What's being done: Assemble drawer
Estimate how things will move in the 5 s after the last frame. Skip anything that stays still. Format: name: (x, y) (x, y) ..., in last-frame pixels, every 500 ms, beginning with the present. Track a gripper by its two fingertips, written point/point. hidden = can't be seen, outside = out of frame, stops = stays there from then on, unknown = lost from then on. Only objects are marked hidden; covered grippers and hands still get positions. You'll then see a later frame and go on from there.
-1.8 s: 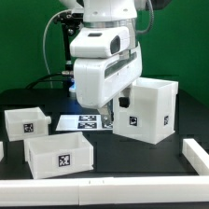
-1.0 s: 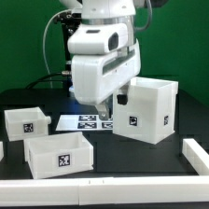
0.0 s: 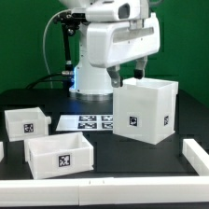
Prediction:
tall white drawer housing: (146, 110) (145, 110) (144, 109) (142, 109) (143, 110) (146, 111) (132, 111) (139, 115) (135, 120) (157, 123) (174, 125)
gripper: (120, 85)/(137, 78) (119, 95)/(133, 89) (125, 93)/(127, 92) (126, 92)/(127, 92) (127, 93)/(127, 92) (129, 92)/(130, 92) (133, 91)/(133, 90) (144, 94)/(143, 94) (159, 96)/(156, 96) (193, 105)/(191, 105) outside/(207, 105)

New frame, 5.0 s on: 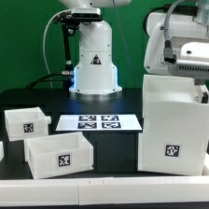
tall white drawer housing: (174, 125) (175, 132) (174, 137) stops
gripper: outside/(207, 105) outside/(207, 115) outside/(200, 114) outside/(188, 101) outside/(185, 83) (207, 92)/(164, 81) (204, 95)/(161, 82) (195, 97)/(162, 79) (173, 95)/(154, 76) (173, 94)/(172, 75) (140, 78)/(164, 66)

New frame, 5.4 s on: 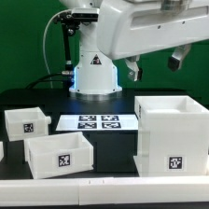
tall white drawer housing: (173, 138) (173, 138) (173, 138) (173, 138) (176, 139) (178, 141) stops
gripper: (139, 78)/(171, 70) (131, 100)/(172, 95) (123, 114)/(165, 109) (134, 114)/(158, 111) (148, 113)/(151, 112) (151, 116)/(153, 115) (143, 117)/(159, 115) (88, 104)/(128, 97) (75, 106)/(115, 99) (47, 124)/(85, 118) (46, 135)/(80, 131)

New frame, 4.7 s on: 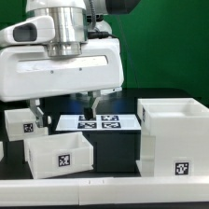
white drawer tray with knob: (59, 154) (59, 156) (58, 156) (58, 156) (60, 156) (61, 156) (63, 151) (68, 150) (87, 152) (99, 154) (108, 155)
gripper: (46, 126)/(84, 120) (46, 137)/(80, 133) (65, 137)/(100, 131) (68, 148)/(101, 142) (75, 150)/(92, 147) (83, 149)/(85, 148) (82, 139)/(84, 139) (84, 138)/(85, 138) (97, 140)/(98, 139) (102, 140)/(102, 139) (104, 141)/(104, 141)

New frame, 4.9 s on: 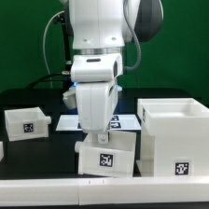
white drawer tray with knob: (107, 154) (113, 157) (118, 159) (125, 159) (126, 162) (132, 162) (136, 162) (136, 163) (139, 163) (146, 163) (154, 163)
gripper: (104, 141)/(104, 140) (111, 144)/(111, 143) (110, 146)/(110, 145) (115, 146)/(115, 145) (115, 149)/(115, 148) (125, 149)/(125, 148) (124, 149)/(124, 147) (98, 146)/(100, 133) (71, 162)/(77, 146) (106, 162)/(110, 146) (126, 161)/(129, 144)

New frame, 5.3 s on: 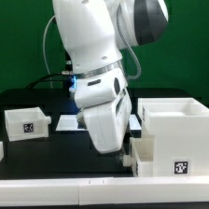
white drawer tray with knob: (158, 163) (161, 163) (164, 163) (166, 163) stops
gripper: (123, 160)/(126, 144) (115, 162)/(120, 144) (127, 162)/(132, 146) (112, 161)/(120, 145) (108, 158)/(117, 142) (71, 133)/(86, 123) (63, 132)/(80, 122) (18, 124)/(48, 117) (10, 121)/(44, 116) (18, 117)/(48, 113) (18, 109)/(40, 106)

